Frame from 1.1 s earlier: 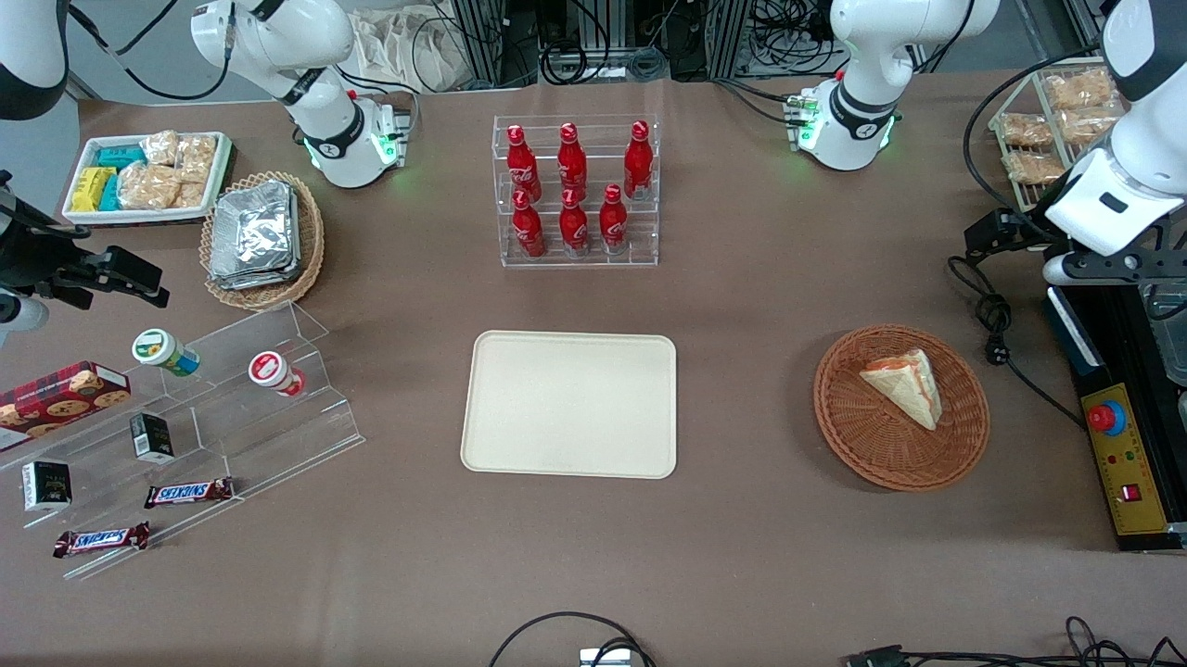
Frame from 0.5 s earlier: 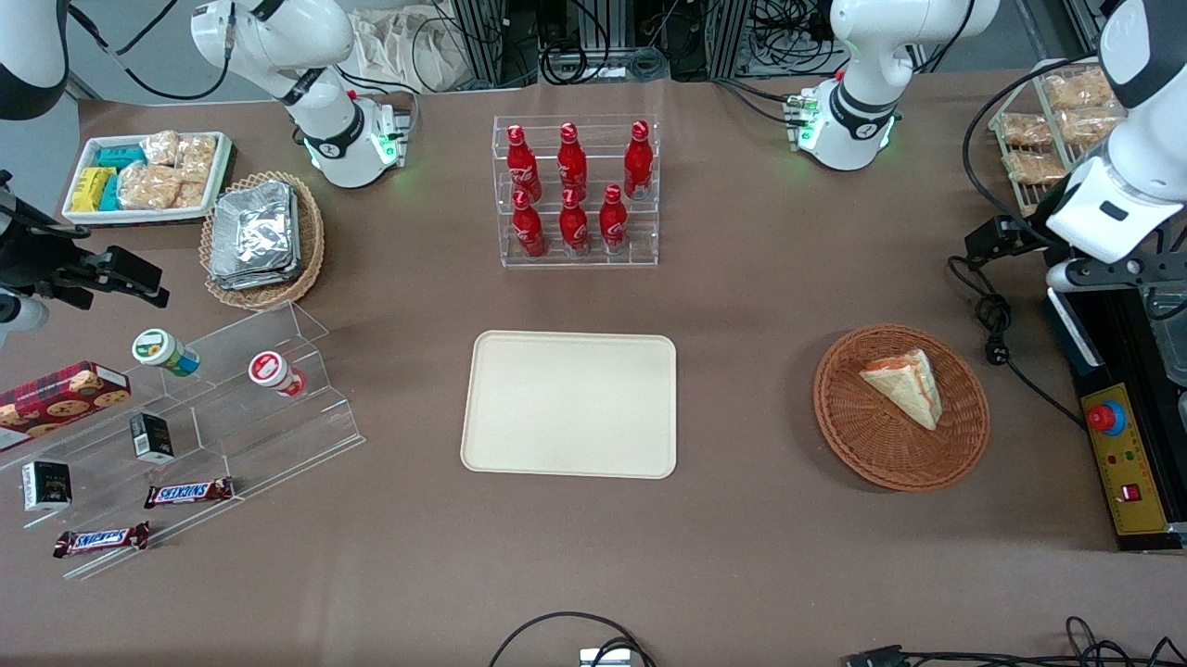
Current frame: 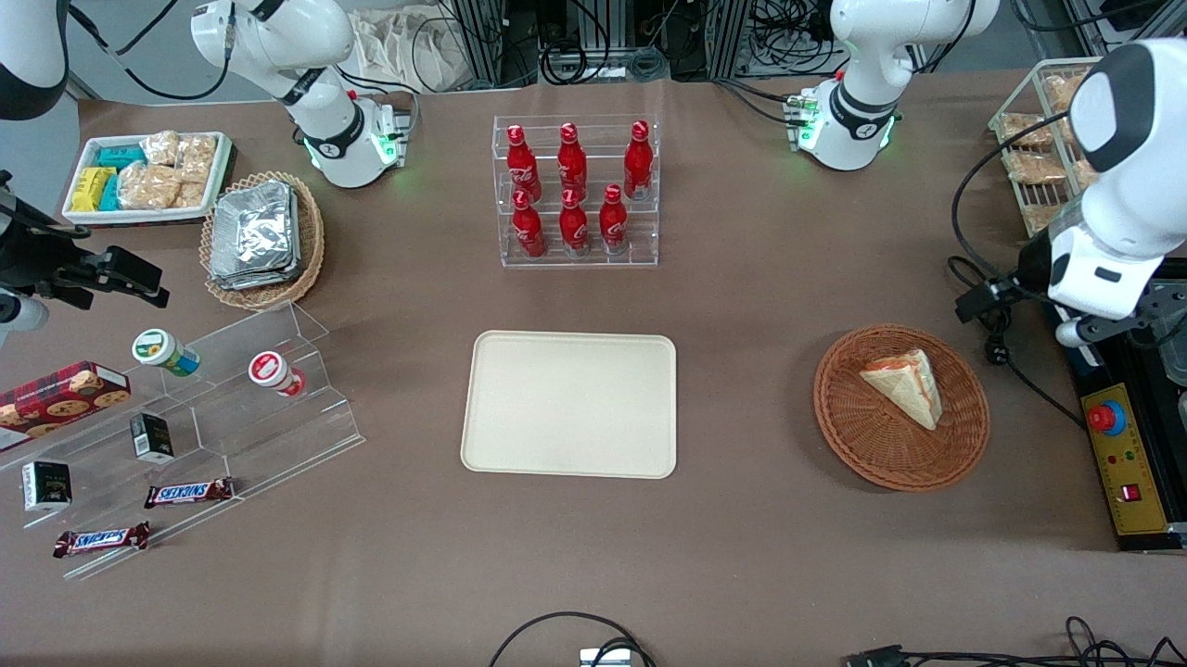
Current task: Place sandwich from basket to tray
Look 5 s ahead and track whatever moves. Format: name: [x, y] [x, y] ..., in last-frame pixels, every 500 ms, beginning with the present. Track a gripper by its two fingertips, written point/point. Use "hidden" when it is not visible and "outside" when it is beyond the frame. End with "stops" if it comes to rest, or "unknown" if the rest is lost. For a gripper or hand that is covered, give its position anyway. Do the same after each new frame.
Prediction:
triangular sandwich: [905, 385] [905, 385] [905, 385] [905, 385] [905, 385] [904, 377] [903, 369] [819, 359] [719, 359] [671, 388] [655, 406]
gripper: [961, 317]/[1018, 294] [935, 352]/[973, 318] [922, 369]/[955, 335] [903, 385]/[934, 351] [894, 388]/[923, 358] [899, 380]/[908, 371] [905, 359]/[914, 352] [828, 315]/[838, 311] [708, 319]/[718, 318] [656, 364]/[664, 364] [650, 386]/[667, 385]

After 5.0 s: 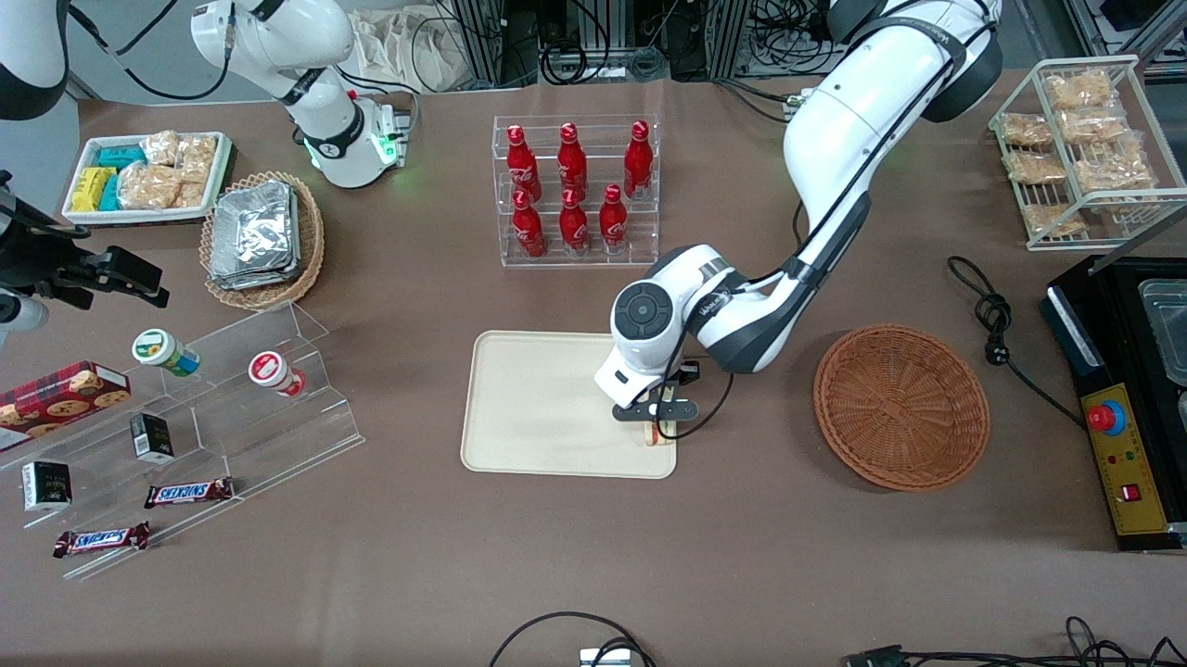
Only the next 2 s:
gripper: [650, 385]/[667, 385] [636, 383]/[664, 383] [629, 392]/[680, 383] [703, 401]/[758, 383] [809, 353]/[871, 341]

